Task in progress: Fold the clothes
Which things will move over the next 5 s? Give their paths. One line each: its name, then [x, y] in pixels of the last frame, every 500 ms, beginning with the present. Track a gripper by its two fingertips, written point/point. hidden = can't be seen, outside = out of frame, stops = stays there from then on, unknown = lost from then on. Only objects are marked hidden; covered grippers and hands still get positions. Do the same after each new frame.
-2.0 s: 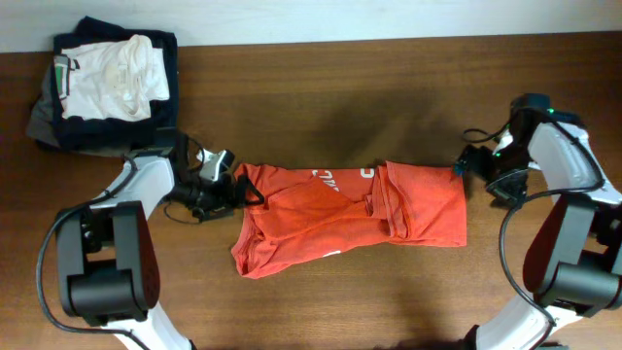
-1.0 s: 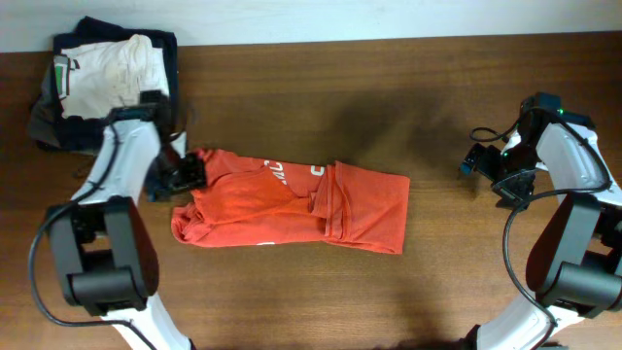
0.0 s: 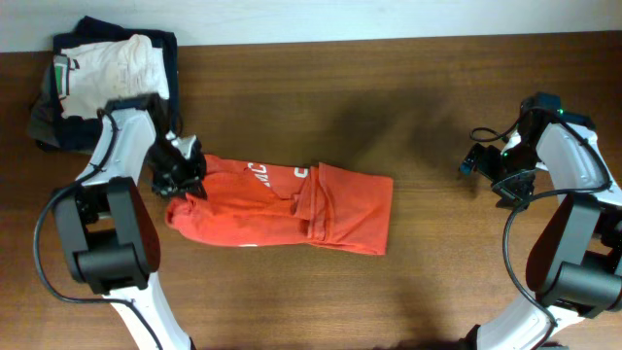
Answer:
red T-shirt with white lettering: [286, 206] [316, 209] [343, 212] [344, 209] [343, 206] [344, 207] [347, 211] [350, 215] [350, 214] [356, 213] [363, 214]
robot's left gripper: [205, 197]/[205, 197] [315, 184]/[316, 185] [355, 194]/[379, 203] [308, 205]/[339, 213] [364, 242]/[364, 242] [318, 193]/[354, 212] [374, 239]/[374, 239] [328, 167]/[362, 178] [356, 175]/[369, 177] [399, 167]/[426, 179] [376, 202]/[383, 205]

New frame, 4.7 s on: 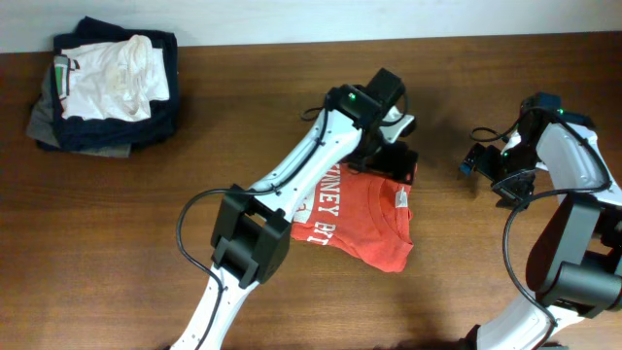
red T-shirt with white lettering: [359, 213] [366, 214] [368, 215] [368, 215] [324, 179] [250, 118] [188, 67] [168, 56] [136, 58] [133, 68] [131, 69]
robot's left gripper: [380, 175]/[413, 185] [387, 207]/[404, 215] [248, 127]/[294, 129] [276, 190]/[312, 195] [322, 199]/[322, 199] [216, 97]/[217, 97] [157, 40]/[158, 40] [133, 20]/[133, 20] [85, 34]/[86, 34] [40, 63]/[64, 53] [87, 86]/[87, 86]

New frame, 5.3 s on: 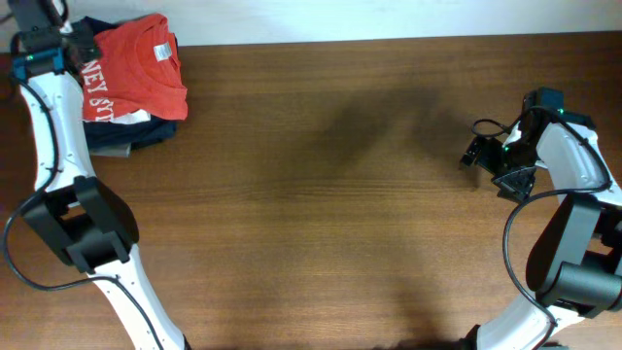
robot's left gripper: [69, 40]/[74, 38] [141, 61]/[161, 57] [78, 86]/[98, 78] [27, 53]/[79, 30] [153, 91]/[201, 81] [176, 87]/[232, 87] stops
robot's right gripper: [462, 168]/[498, 193] [462, 168]/[498, 193] [462, 168]/[498, 193] [462, 167]/[498, 193] [462, 168]/[498, 193] [461, 167]/[497, 192] [428, 142]/[478, 152] [428, 205]/[473, 203] [428, 209]/[474, 202] [437, 210]/[483, 211] [437, 210]/[483, 211]

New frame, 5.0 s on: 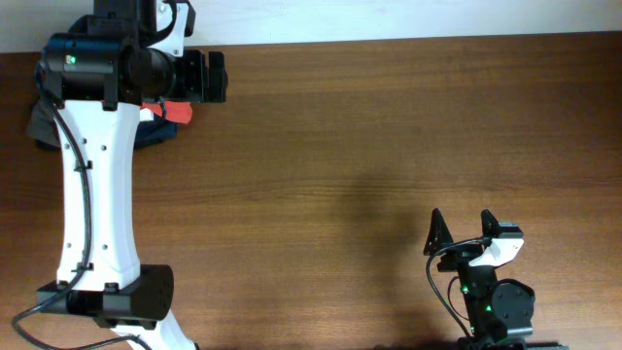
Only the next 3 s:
robot's left gripper: [175, 87]/[231, 87] [178, 114]/[232, 115] [159, 199]/[216, 203] [142, 220]/[197, 216] [144, 229]/[196, 223] stops

